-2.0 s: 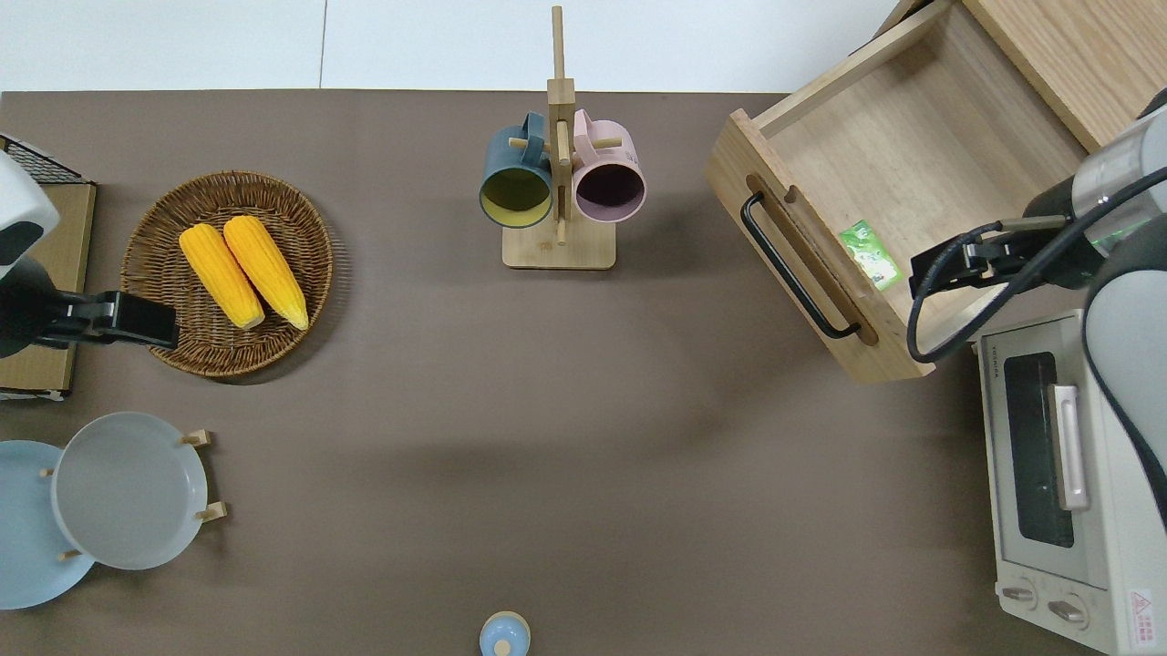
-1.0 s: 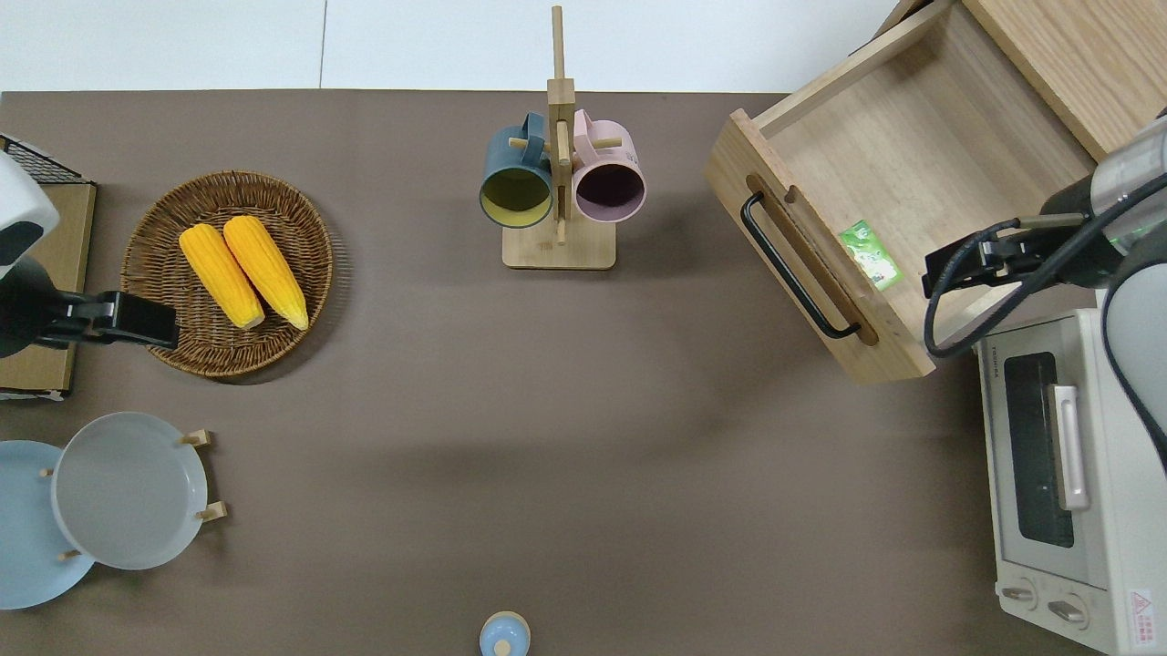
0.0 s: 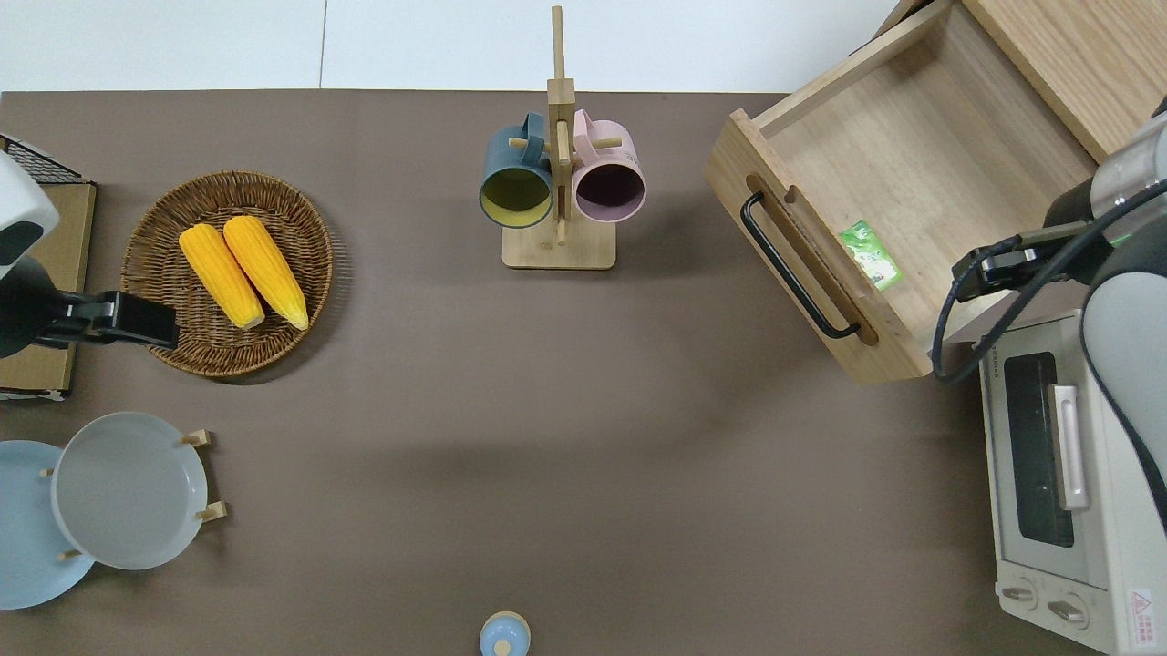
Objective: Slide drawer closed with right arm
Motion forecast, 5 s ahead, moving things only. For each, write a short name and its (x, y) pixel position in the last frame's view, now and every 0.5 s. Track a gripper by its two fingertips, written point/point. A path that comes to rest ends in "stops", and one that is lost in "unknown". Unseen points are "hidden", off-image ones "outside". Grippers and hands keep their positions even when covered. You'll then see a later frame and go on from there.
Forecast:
wooden drawer with black handle: (912, 191) (912, 191) (912, 191) (912, 191) (912, 191) (912, 191) (912, 191) (912, 191) (913, 191) (917, 187) (938, 174)
right gripper: (955, 268)/(957, 290) (970, 265)/(974, 288) (936, 266)/(940, 289) (878, 269)/(880, 291) (819, 272)/(821, 293) (751, 299)/(759, 319) (768, 285)/(779, 303) (791, 269)/(802, 288) (803, 257)/(814, 276) (820, 246)/(831, 264) (848, 226)/(859, 244)

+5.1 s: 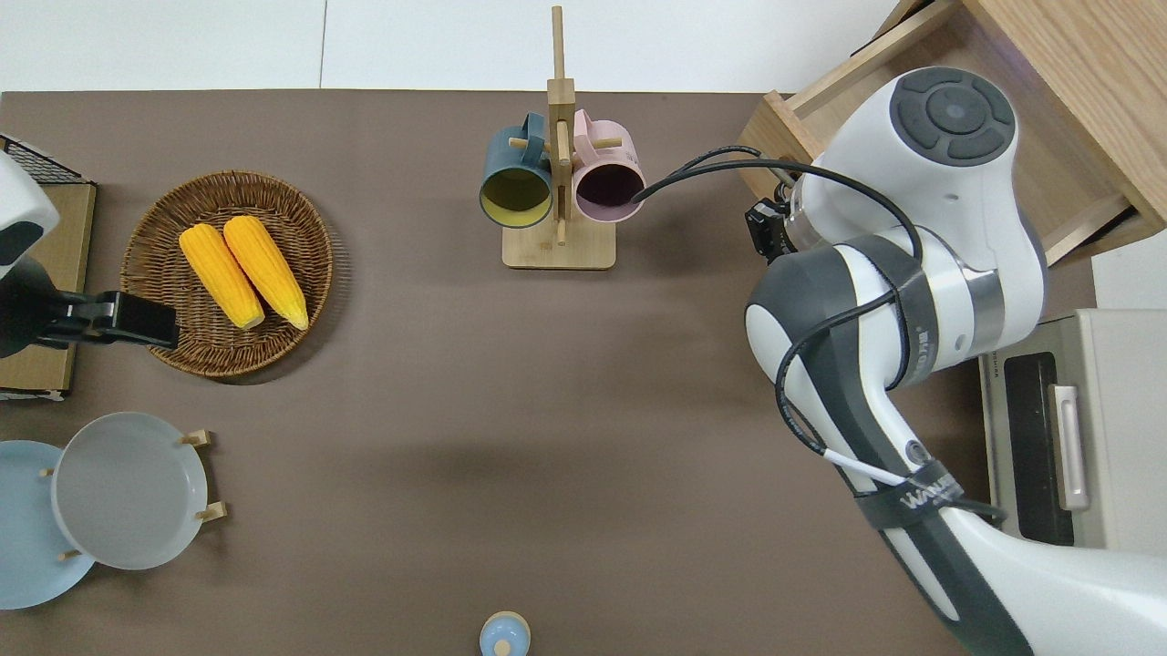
wooden drawer with black handle: (943, 171) (961, 159) (1019, 120) (1038, 107) (1058, 95) (1087, 76) (1105, 64) stops
right gripper: (853, 222)/(864, 241) (872, 209)/(883, 227) (930, 173)/(941, 191) (949, 164)/(960, 182) (970, 155)/(981, 173) (997, 143)/(1008, 161) (1016, 138)/(1027, 157) (1011, 140)/(1022, 159) (943, 167)/(954, 185) (908, 192)/(919, 210) (907, 225)/(913, 246)

